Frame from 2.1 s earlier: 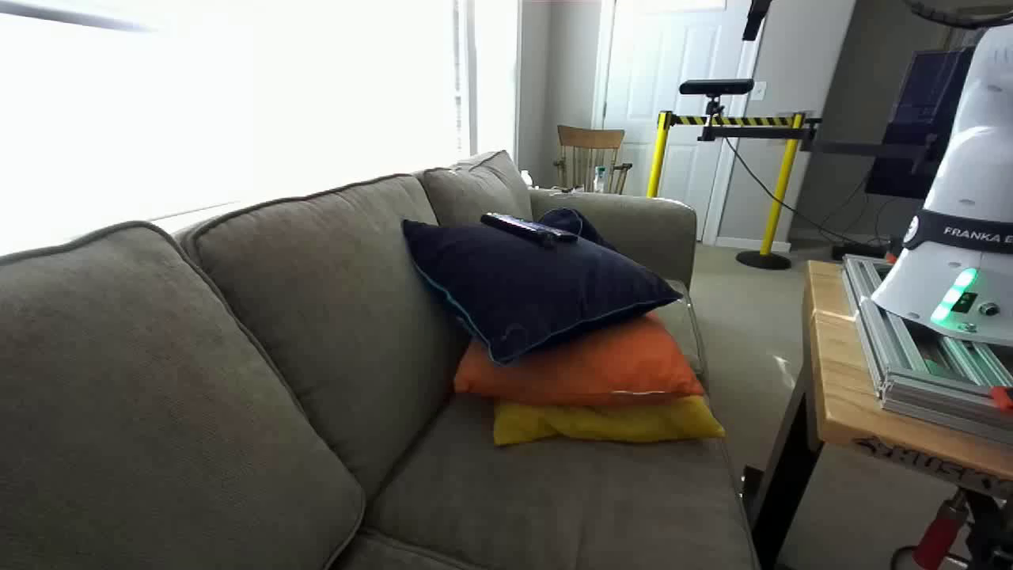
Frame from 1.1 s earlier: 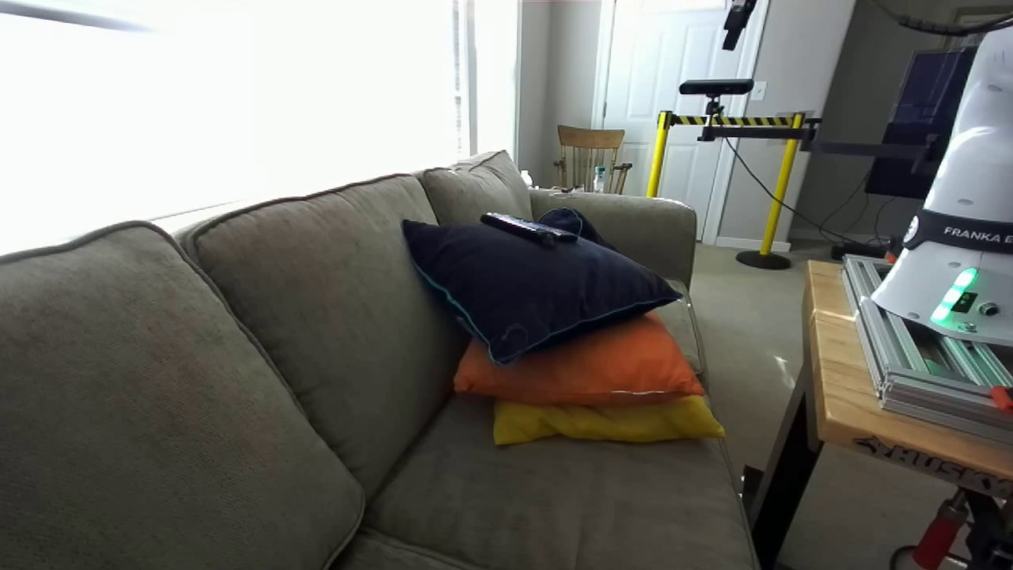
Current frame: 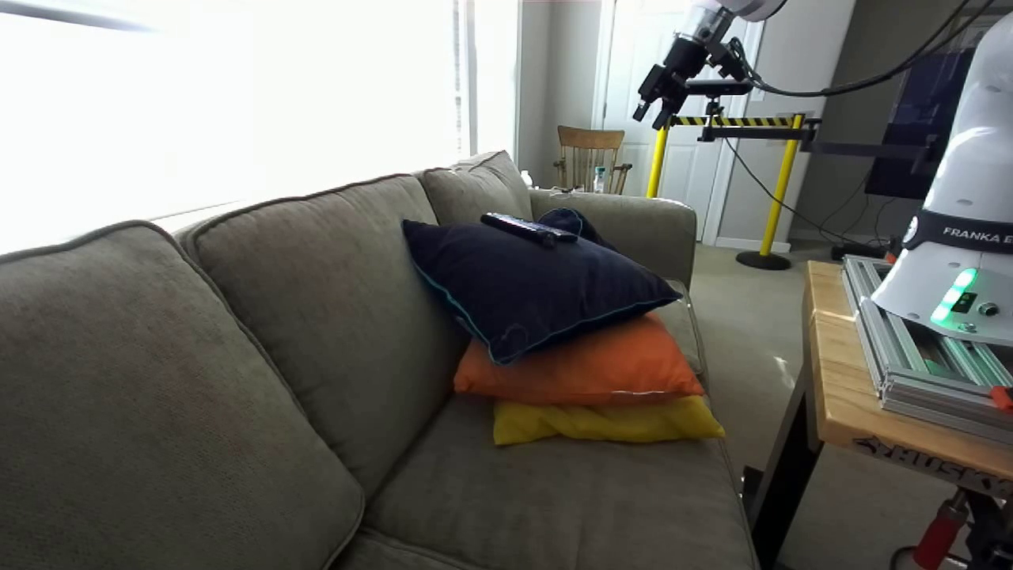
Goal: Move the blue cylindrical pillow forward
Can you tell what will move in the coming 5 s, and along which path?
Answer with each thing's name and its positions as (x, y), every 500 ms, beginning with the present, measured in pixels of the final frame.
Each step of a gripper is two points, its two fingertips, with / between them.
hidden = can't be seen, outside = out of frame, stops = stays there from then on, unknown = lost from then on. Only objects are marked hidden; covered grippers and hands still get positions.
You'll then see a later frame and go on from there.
blue cylindrical pillow: (587, 249) (587, 249) (587, 249) (587, 249) (587, 249) (587, 249) (587, 248) (584, 245) (581, 242) (575, 208) (569, 174)
gripper: (655, 129)/(637, 122) (652, 133)/(633, 125) (637, 153)/(623, 152) (603, 169)/(595, 172) (587, 183)/(580, 188) (591, 198)/(580, 205) (582, 208)/(569, 212) (585, 225)/(576, 230) (580, 209)/(577, 210) (582, 153)/(581, 153) (580, 96)/(579, 96)

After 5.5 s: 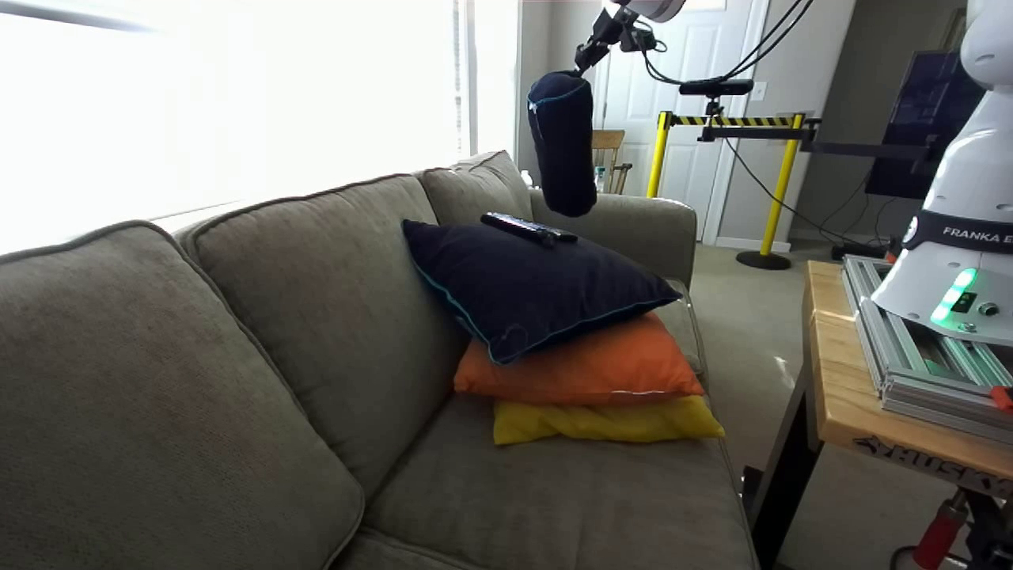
blue cylindrical pillow: (564, 142) (552, 160) (541, 177) (545, 168) (546, 164) (541, 184) (536, 193) (532, 195) (534, 197) (536, 199) (549, 212)
gripper: (575, 78)/(574, 78) (554, 108)/(553, 108) (540, 121)/(539, 122) (553, 106)/(552, 107) (554, 101)/(554, 102) (543, 137)/(542, 138) (521, 151)/(521, 151) (518, 147)/(513, 158) (519, 146)/(512, 163) (527, 156)/(520, 171) (548, 157)/(539, 167)

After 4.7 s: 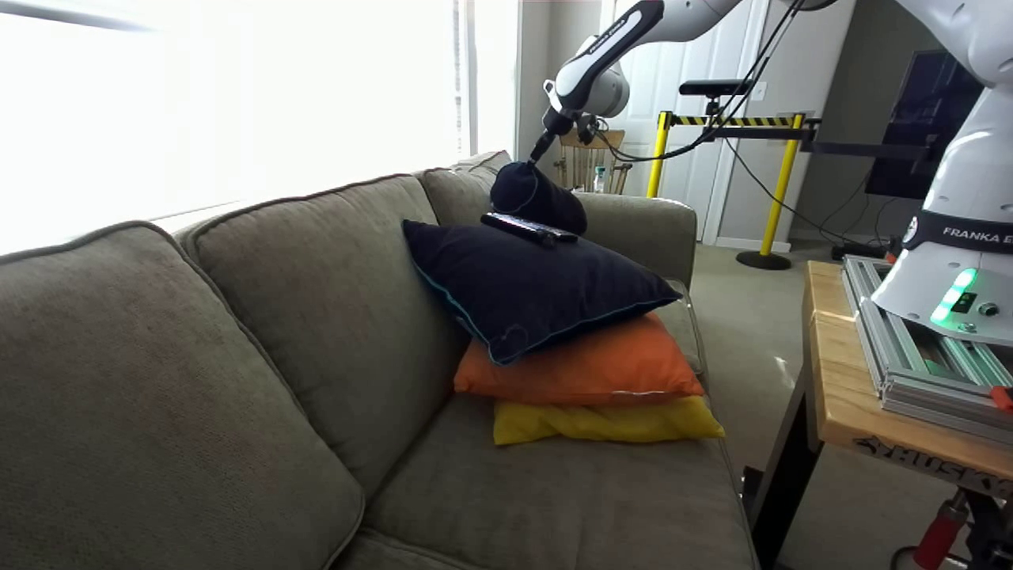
blue cylindrical pillow: (537, 199) (560, 222) (583, 245) (602, 263) stops
gripper: (537, 156)/(529, 168) (555, 162)/(545, 171) (566, 171)/(555, 178) (594, 176)/(582, 180) (616, 201)/(612, 203) (623, 211)/(628, 212) (616, 216)/(625, 223) (614, 235)/(623, 243) (611, 248)/(617, 254) (609, 237)/(609, 237) (607, 189)/(606, 189)

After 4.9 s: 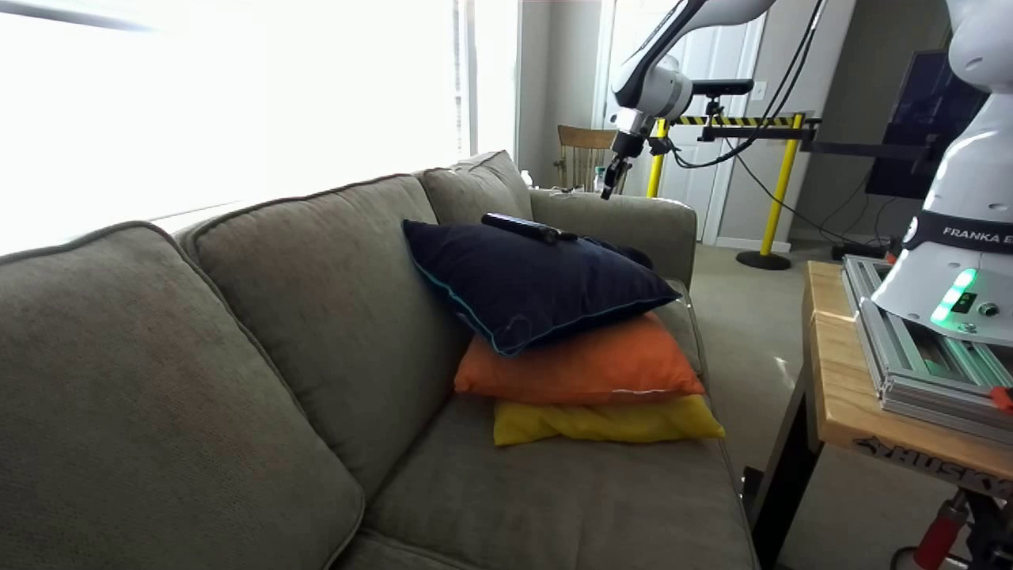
blue cylindrical pillow: (600, 264) (600, 264) (600, 264) (600, 264) (600, 264) (600, 264) (600, 264) (599, 266) (598, 269) (596, 261) (595, 211)
gripper: (606, 199)/(606, 199) (612, 190)/(605, 190) (614, 201)/(590, 199) (626, 225)/(594, 224) (628, 245)/(596, 244) (613, 243)/(582, 239) (615, 242)/(584, 238) (615, 256)/(589, 254) (601, 264)/(590, 263) (594, 254)/(590, 253) (597, 190)/(593, 190)

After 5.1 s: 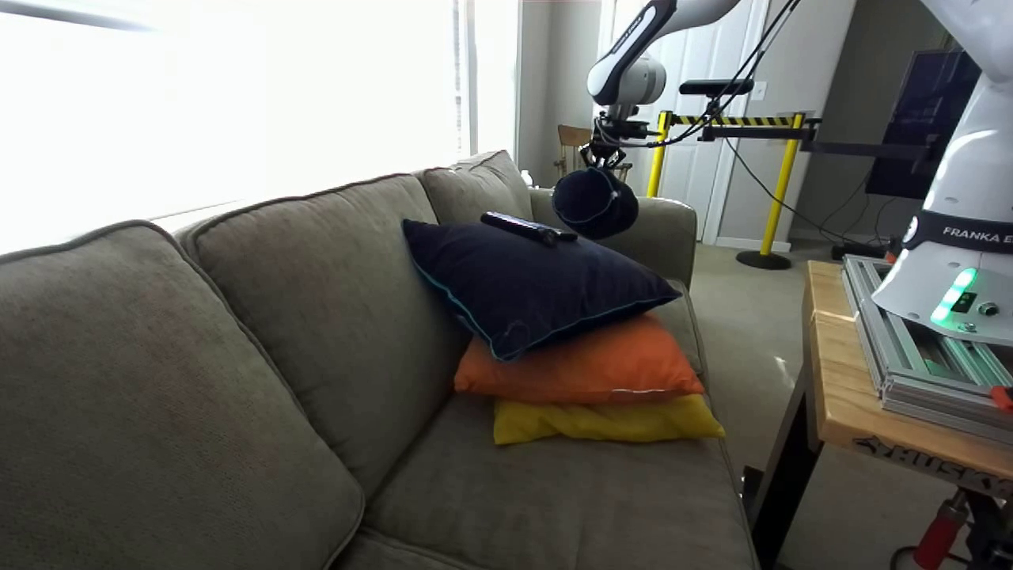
blue cylindrical pillow: (595, 203) (588, 185) (568, 206) (559, 218) (550, 223) stops
gripper: (598, 182)/(594, 182) (590, 162)/(587, 162) (571, 182)/(568, 183) (561, 199)/(558, 199) (552, 206)/(548, 206) (544, 204)/(541, 204) (539, 204)/(535, 204) (543, 200)/(529, 200) (547, 196)/(521, 197) (547, 195)/(520, 195) (539, 160)/(512, 159)

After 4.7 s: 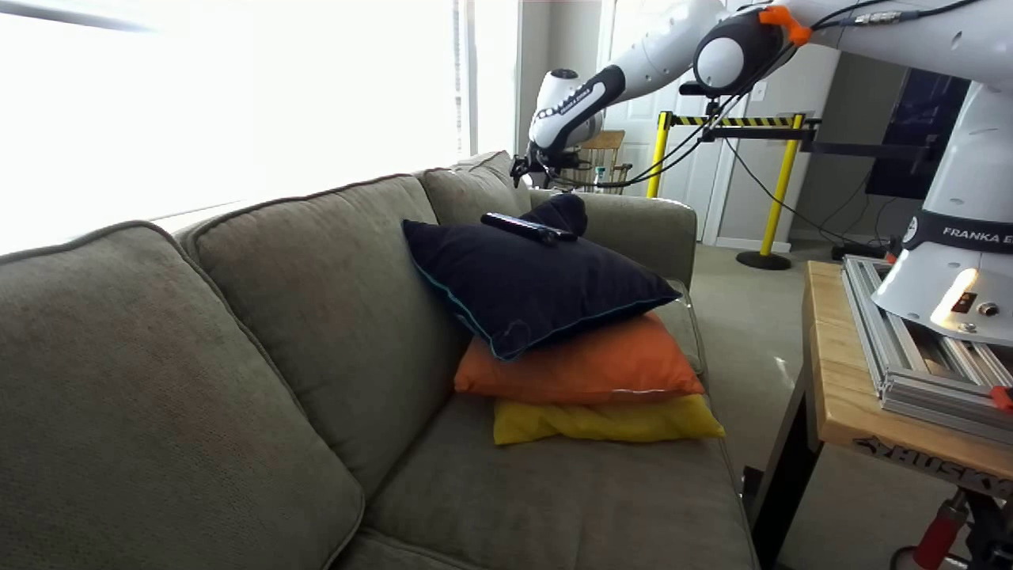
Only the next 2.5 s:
gripper: (544, 186)/(517, 186) (545, 137)/(518, 137) (587, 106)/(563, 104) (629, 103)/(610, 98) (645, 109)/(631, 104) (653, 115)/(640, 111)

